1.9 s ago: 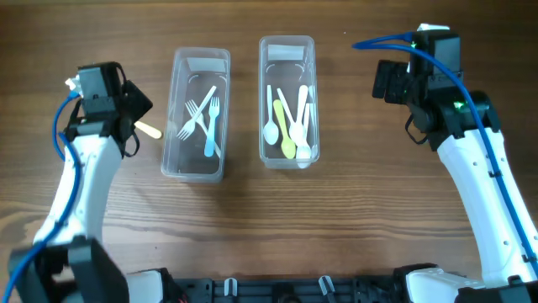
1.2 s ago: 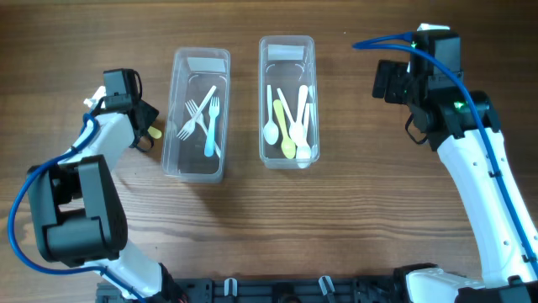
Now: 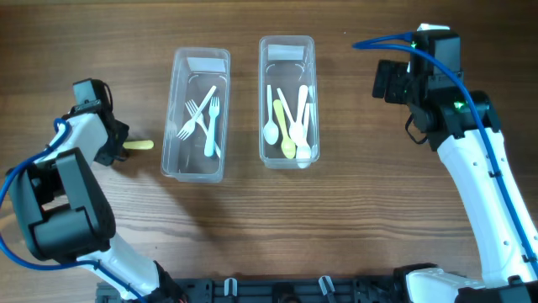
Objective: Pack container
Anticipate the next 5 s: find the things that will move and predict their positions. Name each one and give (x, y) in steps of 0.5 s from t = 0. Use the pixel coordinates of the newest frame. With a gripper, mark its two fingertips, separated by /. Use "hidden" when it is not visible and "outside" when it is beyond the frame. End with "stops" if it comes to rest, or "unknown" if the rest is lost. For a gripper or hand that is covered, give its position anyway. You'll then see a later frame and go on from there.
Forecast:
yellow plastic fork: (124, 146) (124, 145) (119, 134) (131, 103) (181, 99) (218, 113) stops
blue plastic fork: (212, 126) (212, 126) (212, 126) (212, 126) (205, 126) (196, 129) stops
robot's left gripper: (107, 155)/(115, 143) (110, 148)/(114, 141) (108, 130)/(109, 130) (101, 79)/(101, 79) (177, 86)/(181, 86) (176, 87)/(211, 95) (106, 94)/(148, 81) (101, 98)/(142, 82) stops
robot's right gripper: (386, 71)/(435, 75) (386, 71)/(435, 76) (386, 71)/(435, 75) (386, 71)/(435, 75) (386, 71)/(435, 75) (386, 71)/(435, 75) (386, 71)/(435, 75) (386, 71)/(435, 75) (386, 71)/(435, 75) (386, 71)/(435, 75) (432, 66)/(494, 77)

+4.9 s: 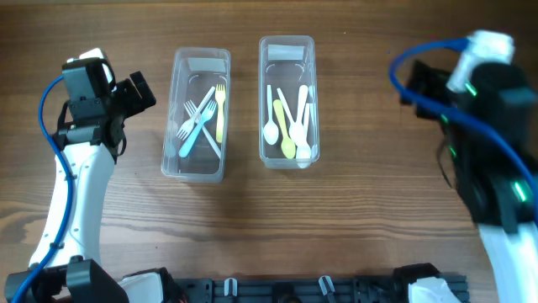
robot's left gripper: (101, 98)/(142, 82) (100, 98)/(141, 82) (100, 98)/(141, 82) (100, 98)/(141, 82) (100, 98)/(141, 82) (100, 98)/(141, 82) (100, 98)/(141, 82) (50, 104)/(104, 84) (10, 249)/(83, 231) (80, 190)/(132, 175) (122, 176)/(163, 165)
robot's right gripper: (418, 62)/(477, 72) (525, 166)/outside (476, 189)/(535, 205) (406, 150)/(450, 157) (380, 156)/(426, 153) (374, 158)/(421, 150) stops

